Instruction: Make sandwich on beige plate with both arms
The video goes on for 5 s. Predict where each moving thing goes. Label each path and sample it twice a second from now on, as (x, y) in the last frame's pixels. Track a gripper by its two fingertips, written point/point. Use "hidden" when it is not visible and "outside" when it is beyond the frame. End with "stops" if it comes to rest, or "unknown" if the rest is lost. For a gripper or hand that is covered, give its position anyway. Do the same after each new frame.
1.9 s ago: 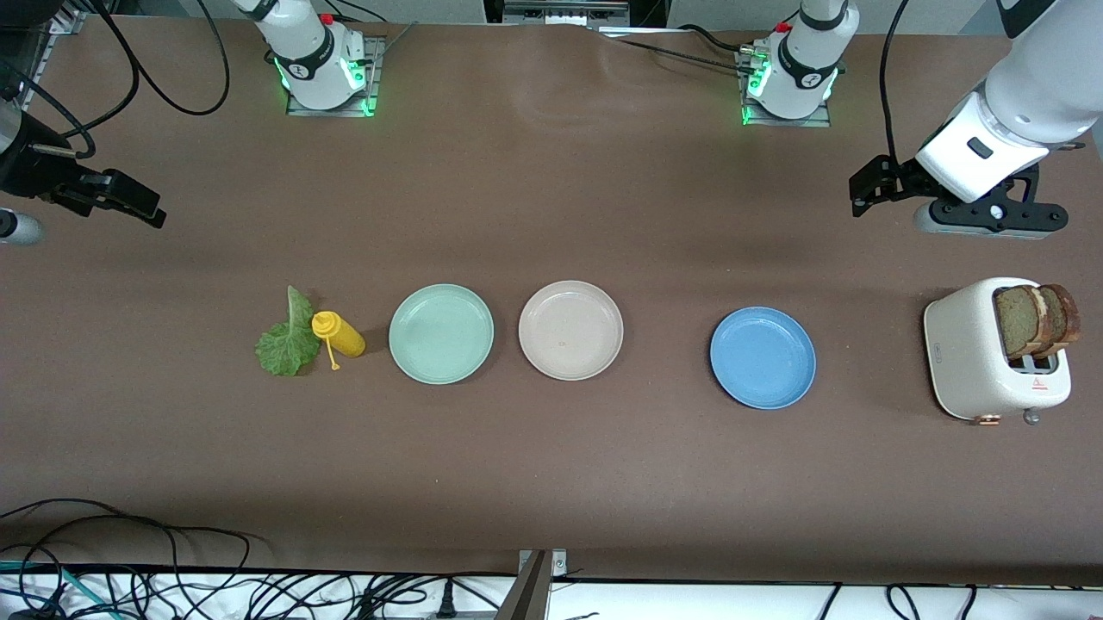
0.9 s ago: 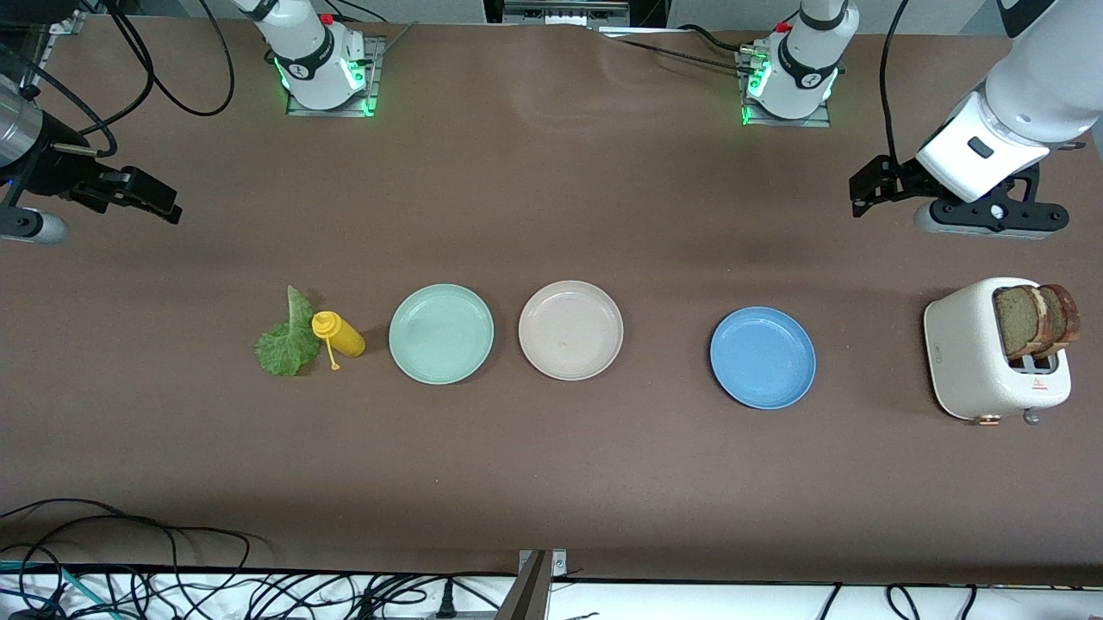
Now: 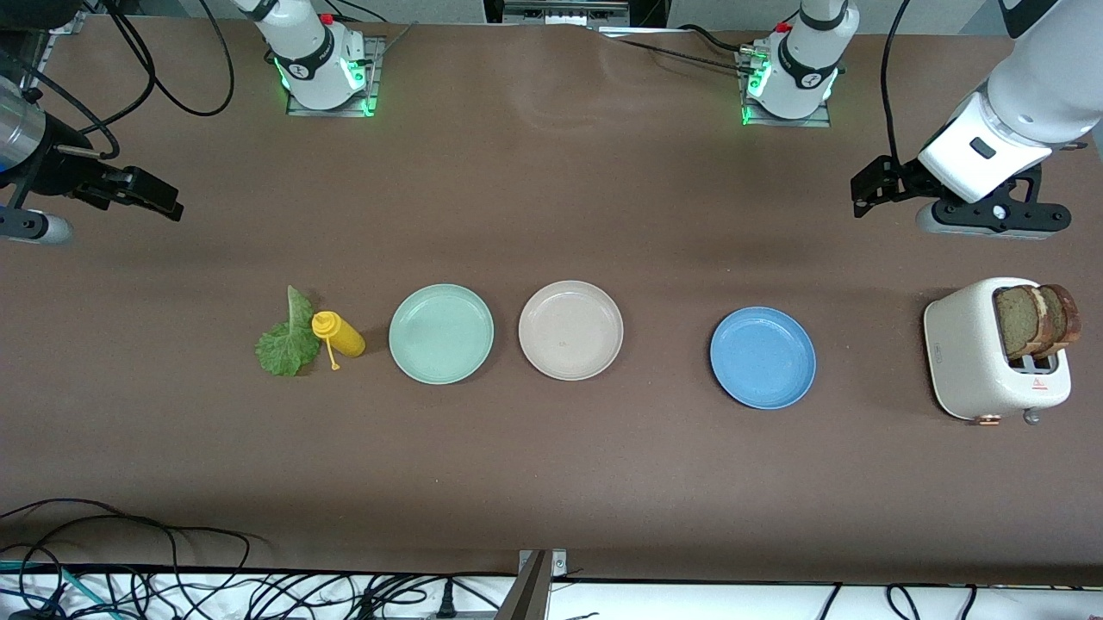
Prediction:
robot's left gripper: (859, 210)/(928, 215) (859, 210)/(928, 215) (859, 210)/(928, 215) (859, 210)/(928, 215) (859, 210)/(928, 215) (859, 210)/(928, 215) (859, 210)/(928, 215) (859, 207)/(928, 212) (891, 207)/(959, 208) (979, 269)/(1047, 273) (1000, 317)/(1063, 321)
robot's right gripper: (110, 204)/(176, 214) (110, 202)/(176, 213) (111, 201)/(177, 211) (113, 202)/(179, 212) (114, 203)/(180, 214) (114, 203)/(180, 214) (116, 206)/(181, 215) (119, 211)/(184, 220) (123, 216)/(187, 226) (156, 245)/(216, 254) (194, 281)/(248, 290)

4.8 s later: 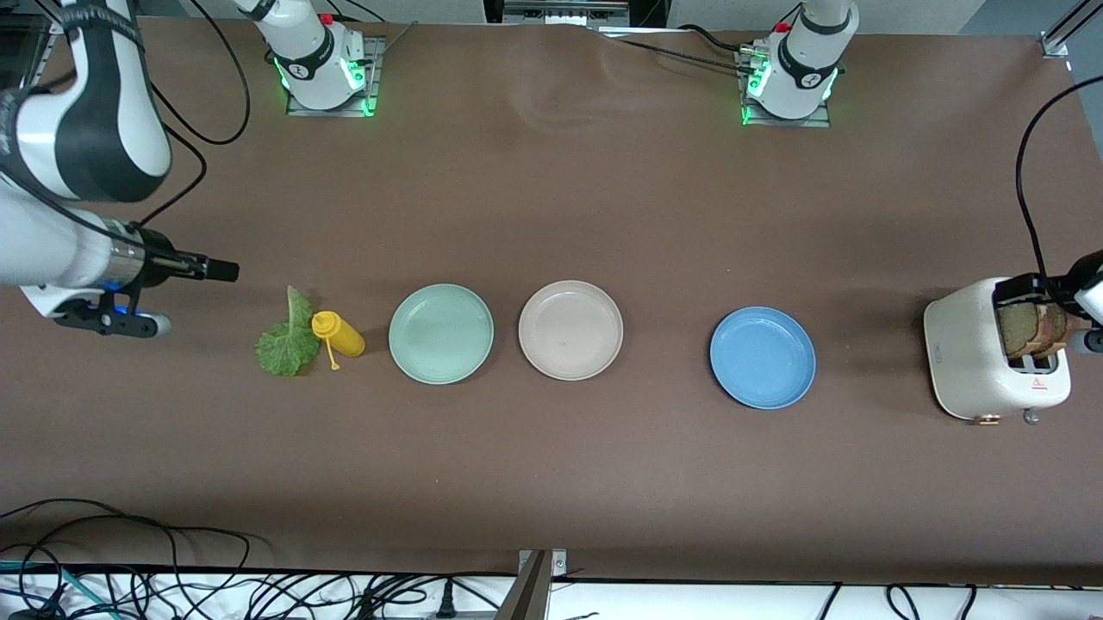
bread slice: (1020, 322) (1020, 322) (1020, 322) (1021, 322) (1023, 318) (1012, 300) (902, 293) (755, 294) (631, 310) (578, 312) (581, 322)
green lettuce leaf: (288, 338) (288, 338) (288, 338) (288, 338) (288, 338) (286, 341) (278, 344) (234, 335) (202, 312) (229, 294) (299, 291)
robot's left gripper: (998, 301)/(1065, 305) (988, 324)/(1049, 328) (1000, 317)/(1060, 319) (1009, 317)/(1038, 318) (1044, 315)/(1052, 315) (1048, 287)/(1055, 287) (929, 282)/(933, 282) (775, 284)/(779, 285) (651, 307)/(654, 308) (597, 311)/(600, 311) (604, 319)/(621, 324)
robot's right gripper: (176, 263)/(233, 273) (215, 299)/(265, 308) (237, 312)/(284, 321) (256, 320)/(300, 329) (265, 320)/(307, 329) (280, 322)/(299, 326) (282, 330)/(287, 331) (238, 320)/(242, 320) (202, 292)/(207, 292) (231, 275)/(236, 275) (302, 270)/(308, 272)

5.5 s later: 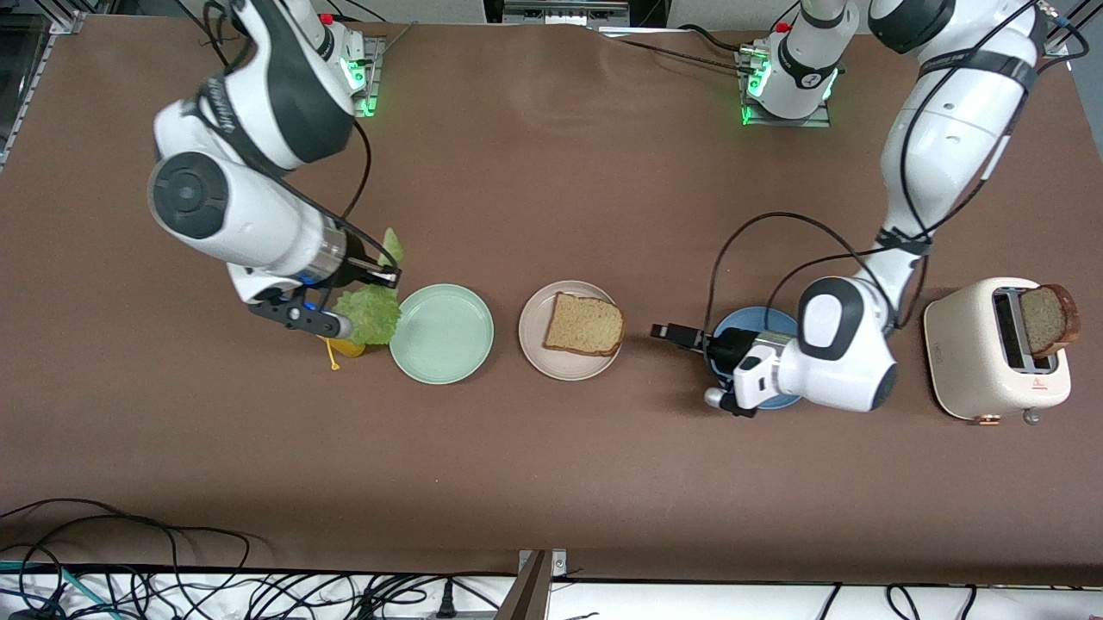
green lettuce leaf: (370, 298) (438, 316) (503, 331) (545, 333) (567, 336) (581, 334) stops
robot's left gripper: (652, 329)/(677, 340) (766, 342)/(802, 360) (848, 331)/(895, 349) (878, 273)/(942, 286) (883, 241)/(953, 253) (878, 214)/(946, 223) stops
robot's right gripper: (378, 279)/(383, 281) (452, 300)/(456, 302) (512, 316)/(516, 319) (565, 317)/(569, 320) (582, 324)/(586, 326) (580, 315)/(598, 327) (534, 313)/(570, 342) (449, 302)/(493, 330) (347, 297)/(402, 311) (271, 302)/(329, 298) (232, 310)/(285, 289)

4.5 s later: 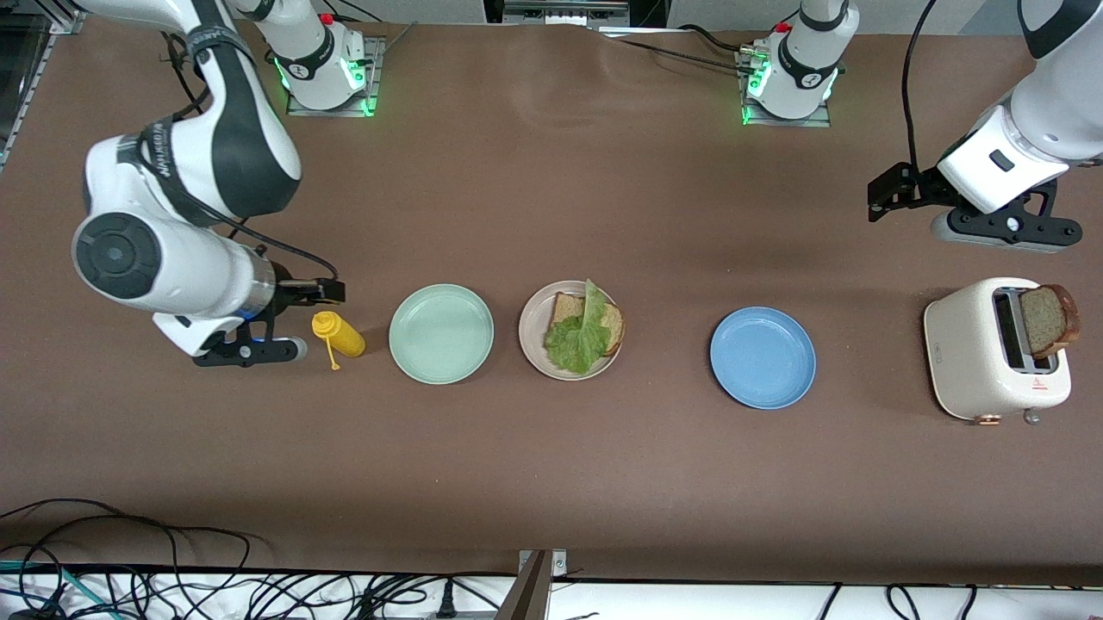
yellow mustard bottle: (338, 334) (338, 334) (338, 334) (338, 334) (338, 334) (338, 334) (338, 334) (338, 334) (340, 337) (351, 349) (386, 334)
robot's right gripper: (275, 302)/(333, 299) (233, 310)/(286, 290) (223, 320)/(262, 287) (241, 334)/(269, 293) (278, 349)/(297, 307) (304, 352)/(322, 310) (319, 361)/(334, 318) (334, 365)/(348, 321) (346, 358)/(356, 326) (359, 357)/(366, 339) (364, 363)/(372, 347)

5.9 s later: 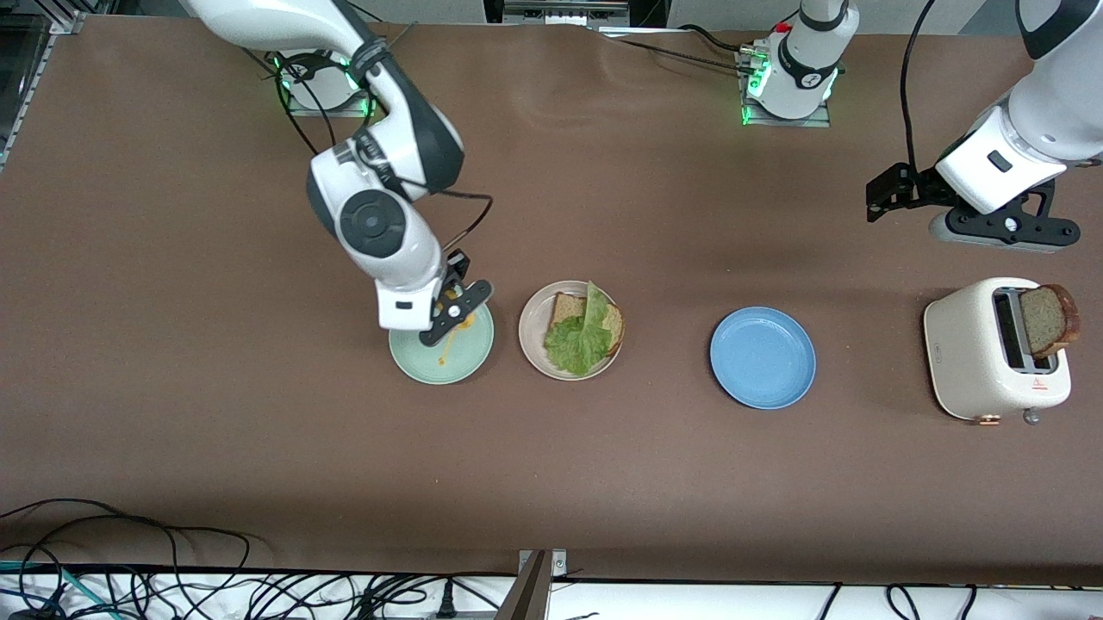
yellow mustard bottle: (448, 308) (475, 288) (500, 270) (511, 267) (511, 266) (504, 263) (492, 265) (467, 276) (442, 286) (389, 294) (323, 300)
robot's right gripper: (434, 303)/(447, 291) (460, 281)/(474, 270) (486, 271)/(499, 262) (494, 263)/(505, 255) (494, 262)/(504, 253) (486, 258)/(494, 248) (482, 262)/(490, 251) (478, 267)/(487, 255) (432, 282)/(443, 268) (361, 291)/(370, 276) (306, 304)/(312, 287)

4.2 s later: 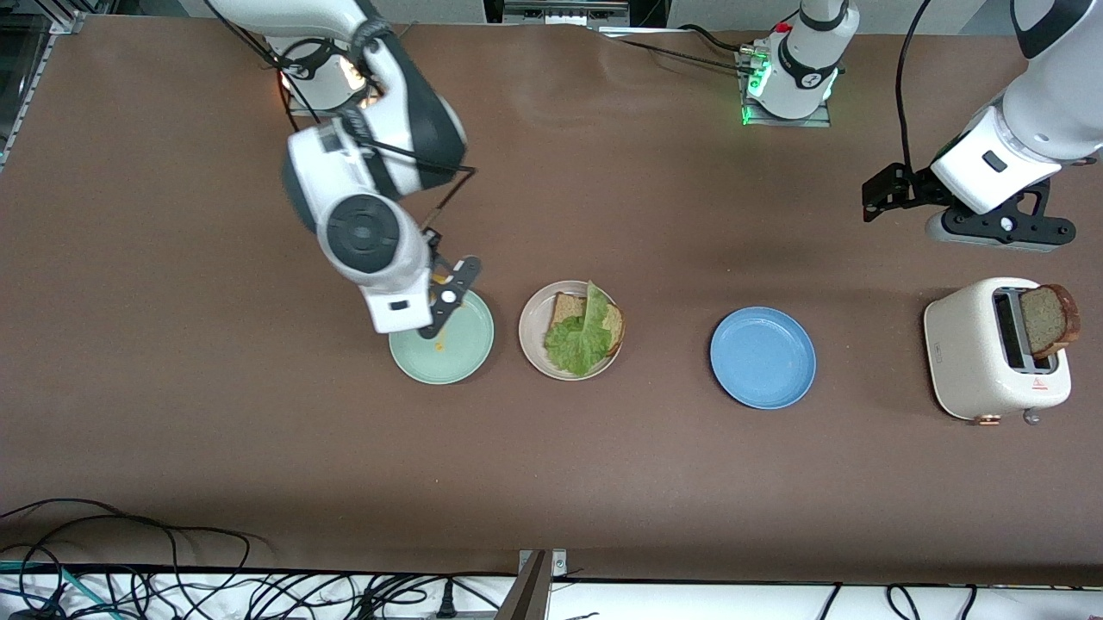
yellow mustard bottle: (434, 289) (368, 296) (302, 302) (290, 310) (305, 317) (314, 324) (320, 328) stops
robot's right gripper: (406, 284)/(416, 270) (338, 291)/(346, 274) (295, 312)/(300, 295) (301, 322)/(303, 306) (320, 328)/(320, 314) (326, 337)/(326, 323) (335, 343)/(335, 325) (325, 356)/(327, 320) (300, 336)/(301, 296) (266, 324)/(272, 281) (249, 316)/(263, 273)

